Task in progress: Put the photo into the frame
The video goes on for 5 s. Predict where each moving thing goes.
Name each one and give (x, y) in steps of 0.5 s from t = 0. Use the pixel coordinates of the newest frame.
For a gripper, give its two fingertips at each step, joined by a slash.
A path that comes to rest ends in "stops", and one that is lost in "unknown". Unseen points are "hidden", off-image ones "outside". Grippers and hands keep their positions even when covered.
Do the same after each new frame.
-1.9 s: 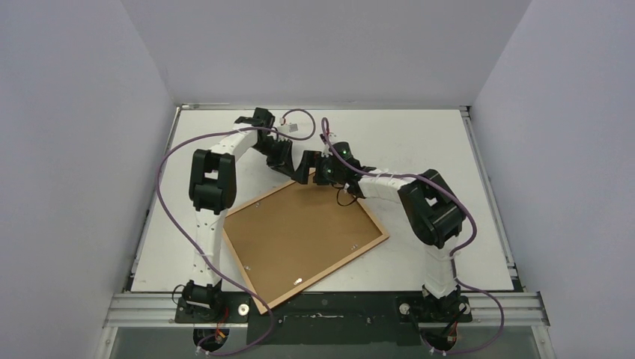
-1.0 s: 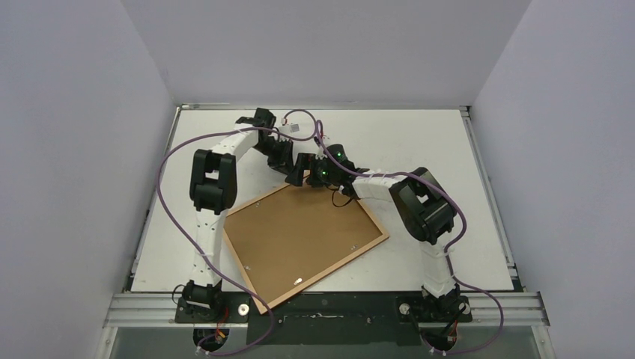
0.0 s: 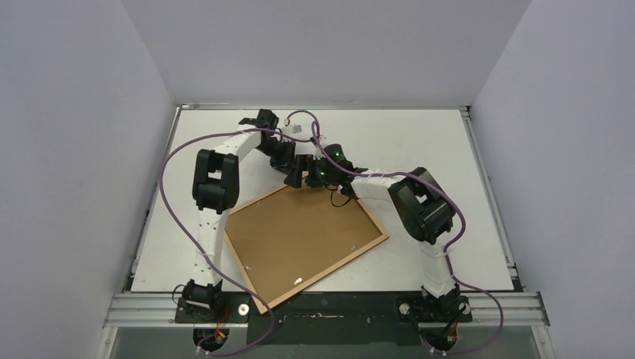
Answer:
robot's left gripper: (297, 176)/(298, 176) (297, 176)/(298, 176) (297, 176)/(298, 176) (297, 176)/(298, 176) (298, 176)/(299, 176) (299, 175)/(299, 175) (297, 173)/(298, 173) (297, 173)/(298, 173) (296, 172)/(296, 172) (282, 169)/(286, 168) (217, 198)/(222, 198)
robot's right gripper: (286, 181)/(306, 179) (287, 181)/(308, 178) (286, 181)/(306, 179) (284, 181)/(304, 179) (283, 182)/(303, 179) (280, 181)/(301, 178) (277, 181)/(298, 178) (277, 183)/(297, 177) (276, 184)/(295, 177) (290, 167)/(309, 160) (309, 158)/(331, 151)

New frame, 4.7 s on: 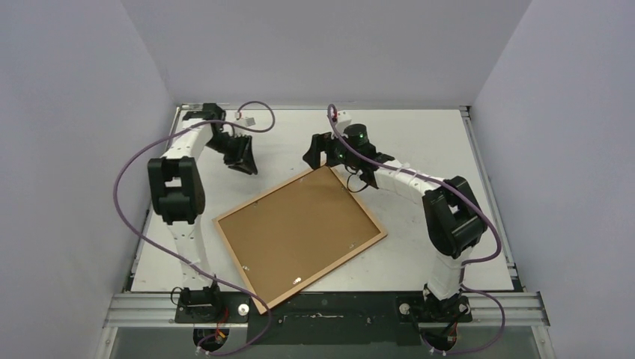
wooden picture frame: (299, 234) (299, 234) (299, 234) (303, 240) (308, 245) (312, 250) (312, 250) (312, 250) (311, 246) (312, 222) (315, 197)
robot's left gripper: (253, 173)/(258, 172) (209, 218)/(214, 219) (212, 242)/(215, 243) (220, 238)/(224, 238) (251, 181)/(254, 181) (245, 170)/(249, 169) (218, 163)/(222, 162) (209, 171)/(213, 170) (204, 174)/(208, 173) (205, 177)/(209, 176) (218, 191)/(222, 190)
robot's right gripper: (303, 158)/(324, 151) (312, 168)/(335, 161) (323, 179)/(344, 176) (331, 187)/(352, 186) (345, 208)/(370, 207) (331, 184)/(356, 175) (292, 207)/(301, 183) (287, 211)/(293, 188) (289, 204)/(292, 190) (294, 180)/(297, 176) (339, 145)/(344, 145)

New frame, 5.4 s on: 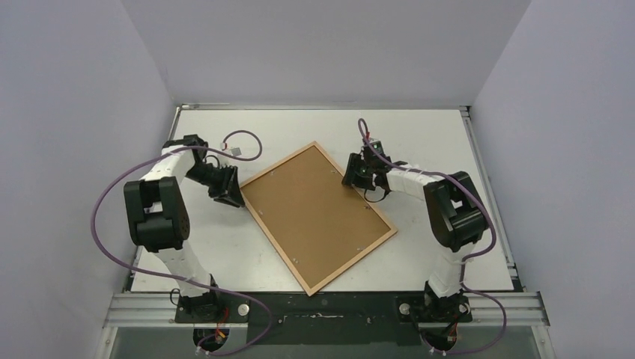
wooden picture frame: (315, 215) (310, 224) (310, 224) (302, 219) (296, 198) (294, 188) (294, 188) (294, 188) (293, 189) stops
robot's left gripper: (240, 205)/(244, 204) (240, 203)/(244, 202) (235, 224)/(237, 224) (244, 211)/(247, 211) (247, 167)/(251, 167) (236, 202)/(240, 201) (243, 207)/(244, 207) (245, 211)/(245, 211) (245, 212)/(246, 211) (246, 213)/(247, 213) (229, 202)/(231, 201)
robot's right gripper: (344, 183)/(356, 186) (343, 205)/(365, 210) (345, 215)/(368, 219) (337, 218)/(359, 224) (325, 200)/(349, 205) (295, 210)/(320, 205) (289, 234)/(310, 227) (288, 243)/(308, 236) (285, 244)/(304, 238) (284, 241)/(303, 235) (284, 238)/(304, 231)

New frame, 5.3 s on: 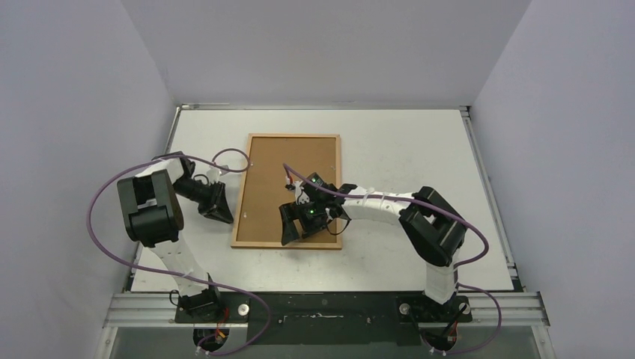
wooden picture frame: (290, 192) (288, 194) (286, 196) (283, 202) (281, 205) (281, 205) (281, 205) (275, 206) stops
robot's left gripper: (231, 221)/(233, 220) (234, 222)/(234, 221) (238, 221)/(239, 221) (245, 201)/(246, 201) (244, 181)/(245, 181) (227, 195)/(229, 195) (248, 186)/(249, 186) (279, 170)/(280, 170) (226, 159)/(231, 159) (217, 175)/(230, 176) (228, 182)/(235, 182)
robot's right gripper: (283, 243)/(302, 237) (274, 247)/(292, 241) (275, 251)/(292, 244) (268, 258)/(283, 252) (282, 242)/(300, 234) (319, 219)/(342, 214) (310, 246)/(331, 238) (291, 257)/(311, 248) (292, 251)/(314, 243) stops

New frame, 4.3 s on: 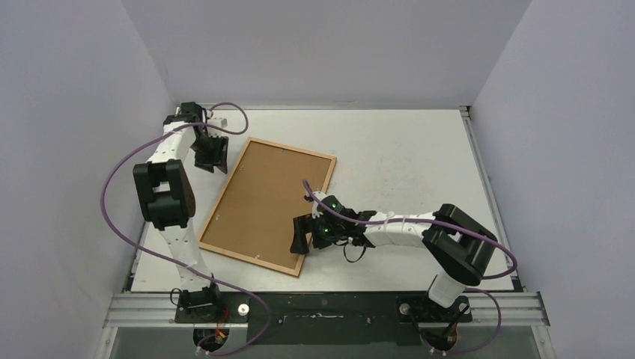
wooden picture frame: (271, 206) (271, 206) (285, 202) (301, 200) (302, 202) (302, 202) (302, 202) (302, 202) (304, 202) (308, 202) (309, 201)
robot's left gripper: (214, 171)/(226, 171) (226, 180)/(233, 180) (245, 172)/(248, 173) (275, 161)/(278, 162) (260, 157)/(268, 157) (225, 190)/(232, 189) (228, 199)/(231, 198) (230, 199)/(231, 198) (231, 198)/(232, 198) (244, 203)/(245, 202) (248, 208)/(249, 208)
robot's right gripper: (292, 250)/(313, 243) (294, 252)/(315, 244) (293, 256)/(314, 247) (297, 262)/(317, 252) (279, 243)/(299, 232) (262, 242)/(280, 230) (252, 246)/(267, 233) (251, 253)/(265, 239) (252, 256)/(266, 241) (295, 191)/(316, 187) (352, 203)/(377, 208)

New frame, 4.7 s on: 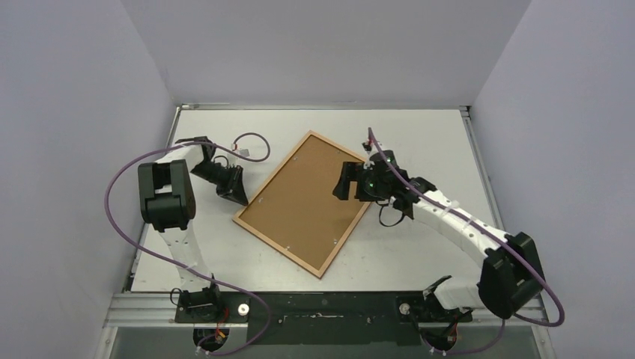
wooden picture frame: (310, 202) (309, 199) (308, 196) (308, 188) stops
robot's left gripper: (247, 204)/(248, 204) (242, 194)/(245, 194) (241, 201)/(243, 202) (252, 216)/(254, 218) (252, 214)/(255, 215) (254, 204)/(258, 203) (257, 201)/(260, 200) stops
robot's right gripper: (334, 193)/(360, 193) (350, 203)/(375, 209) (345, 191)/(368, 199) (331, 157)/(353, 162) (337, 139)/(359, 143) (278, 199)/(301, 195) (259, 216)/(280, 211) (256, 217)/(276, 213) (252, 221)/(272, 217) stops

